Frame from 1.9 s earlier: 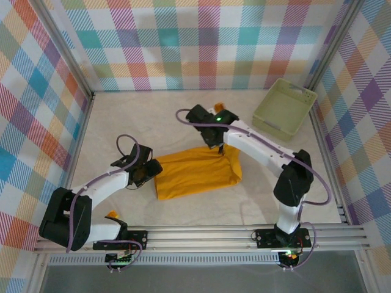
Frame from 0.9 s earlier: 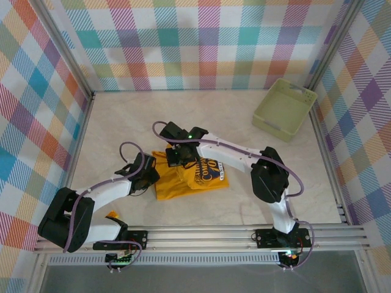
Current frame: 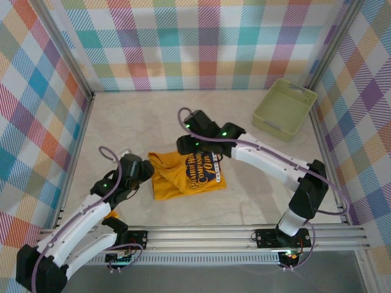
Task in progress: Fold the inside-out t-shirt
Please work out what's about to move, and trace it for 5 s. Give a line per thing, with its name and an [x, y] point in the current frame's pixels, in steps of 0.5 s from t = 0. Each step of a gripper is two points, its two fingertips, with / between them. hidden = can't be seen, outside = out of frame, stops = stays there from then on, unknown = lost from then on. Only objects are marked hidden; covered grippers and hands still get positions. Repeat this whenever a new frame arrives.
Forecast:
orange printed t-shirt: [187, 174] [187, 174] [187, 174] [191, 175] [198, 174] [206, 174] [206, 177] [201, 182] stops
robot's left gripper: [139, 172]/[149, 166] [183, 162]/[195, 161] [174, 173]/[185, 170] [152, 183]/[159, 180] [174, 151]/[181, 150] [170, 157]/[177, 156] [170, 150]/[171, 150] [164, 151]/[172, 149] [173, 155]/[177, 154] [162, 153]/[169, 151] [167, 164]/[178, 159]
robot's right gripper: [182, 146]/[196, 144] [204, 155]/[214, 156] [203, 158]/[212, 159] [214, 168]/[221, 170] [212, 157]/[223, 158] [215, 159]/[226, 159] [217, 182]/[227, 183] [210, 160]/[222, 161] [209, 147]/[220, 147] [212, 146]/[225, 147] [209, 155]/[223, 156]

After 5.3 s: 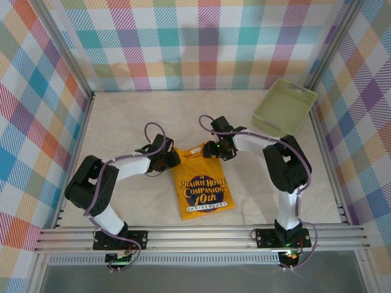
orange printed t-shirt: [201, 182] [200, 182] [199, 181] [200, 170] [198, 125] [196, 103] [195, 124] [193, 145] [195, 150] stops
robot's left gripper: [168, 164]/[177, 161] [169, 164]/[175, 162] [177, 158]/[179, 157] [177, 154]/[177, 154] [172, 100]/[172, 100] [184, 141]/[184, 141] [176, 158]/[176, 158] [167, 145]/[167, 145] [165, 152]/[171, 148] [165, 143]/[178, 138] [166, 154]/[179, 150]
robot's right gripper: [205, 156]/[217, 156] [206, 157]/[214, 156] [202, 157]/[203, 157] [213, 154]/[214, 154] [216, 95]/[216, 95] [218, 133]/[218, 133] [216, 148]/[217, 148] [209, 132]/[209, 133] [211, 136]/[216, 138] [207, 129]/[219, 129] [213, 149]/[223, 149]

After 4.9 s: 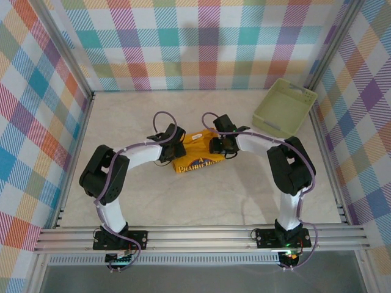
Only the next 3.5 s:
orange printed t-shirt: [195, 150] [195, 150] [189, 146] [156, 131] [134, 125] stops
robot's left gripper: [167, 155]/[179, 151] [175, 143]/[194, 139] [182, 148]/[201, 146] [144, 129]/[163, 129] [124, 120]/[143, 124] [127, 127]/[150, 127] [125, 145]/[146, 144] [126, 145]/[146, 144]
robot's right gripper: [213, 149]/[223, 149] [224, 139]/[241, 141] [242, 149]/[263, 152] [251, 149]/[273, 152] [256, 149]/[281, 153] [256, 145]/[279, 147] [257, 144]/[278, 144] [260, 139]/[280, 140]

